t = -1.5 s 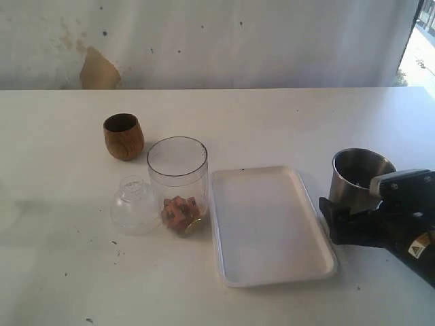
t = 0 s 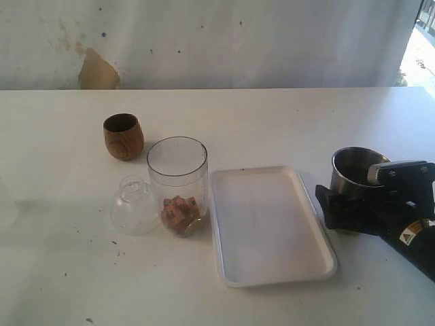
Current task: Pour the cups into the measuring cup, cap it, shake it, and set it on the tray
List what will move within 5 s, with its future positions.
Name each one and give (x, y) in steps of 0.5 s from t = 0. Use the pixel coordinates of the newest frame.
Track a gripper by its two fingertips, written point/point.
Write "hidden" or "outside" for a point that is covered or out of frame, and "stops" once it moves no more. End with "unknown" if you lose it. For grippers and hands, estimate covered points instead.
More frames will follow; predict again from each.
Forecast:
stainless steel cup: (358, 187) (358, 186) (359, 184) (355, 148) (305, 106) (259, 106) (242, 115) (236, 107) (230, 100) (225, 102) (222, 104)
robot's right gripper: (319, 190)/(372, 184) (319, 190)/(372, 184) (326, 188)/(364, 182) (324, 168)/(363, 162) (270, 113)/(306, 104) (222, 118)/(258, 104) (214, 129)/(247, 115) (209, 129)/(240, 103) (208, 121)/(237, 91) (208, 129)/(231, 93) (210, 131)/(229, 91)

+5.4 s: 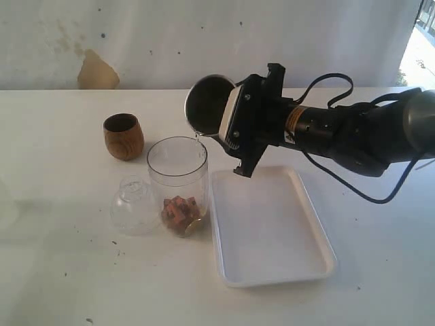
stainless steel cup: (220, 106) (219, 106) (218, 107) (214, 108) (211, 110) (210, 113) (209, 115) (211, 104) (231, 93) (281, 95) (331, 97)
robot's right gripper: (212, 133)/(227, 90) (214, 133)/(225, 89) (215, 133)/(224, 89) (210, 129)/(220, 84) (208, 130)/(214, 84) (209, 128)/(211, 82) (211, 126)/(209, 80) (208, 124)/(214, 78) (197, 116)/(225, 84) (254, 80)/(289, 68) (303, 104)/(337, 97)

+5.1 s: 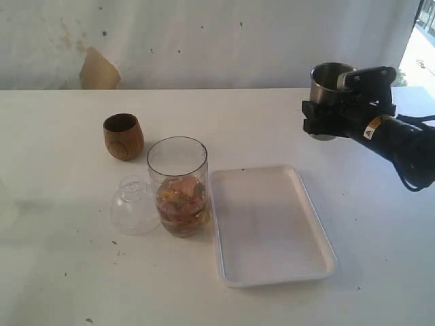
stainless steel cup: (331, 101) (323, 120) (323, 125) stops
robot's right gripper: (303, 106)/(336, 100) (298, 126)/(329, 118) (298, 130)/(329, 123) (298, 132)/(329, 126) (293, 137)/(336, 128) (298, 139)/(343, 131) (305, 134)/(351, 125) (300, 123)/(347, 117) (316, 84)/(370, 80) outside/(405, 5) outside

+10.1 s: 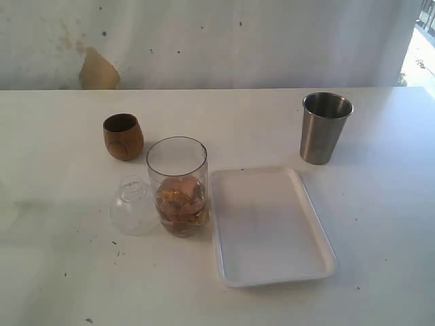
robot's left gripper: outside outside (49, 124)/(72, 127) (106, 174)/(138, 191) (112, 171)/(144, 185) (115, 170)/(145, 182) (116, 170)/(146, 181) (108, 171)/(137, 181) (89, 155)/(118, 163) (112, 169)/(140, 181) (114, 156)/(148, 169)

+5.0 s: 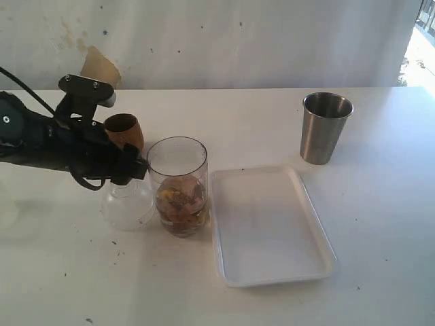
clear plastic dome lid: (128, 202) (128, 202) (124, 200) (126, 198) (128, 194) (116, 154) (118, 125) (160, 127) (176, 128) stops
robot's left gripper: (114, 156)/(148, 169) (116, 166)/(147, 180) (103, 170)/(135, 182) (112, 179)/(143, 192) (116, 177)/(139, 186) (100, 133)/(125, 146) (106, 78)/(133, 87) (154, 103)/(180, 112) (163, 102)/(189, 113) (168, 106)/(192, 118) (162, 108)/(187, 122)

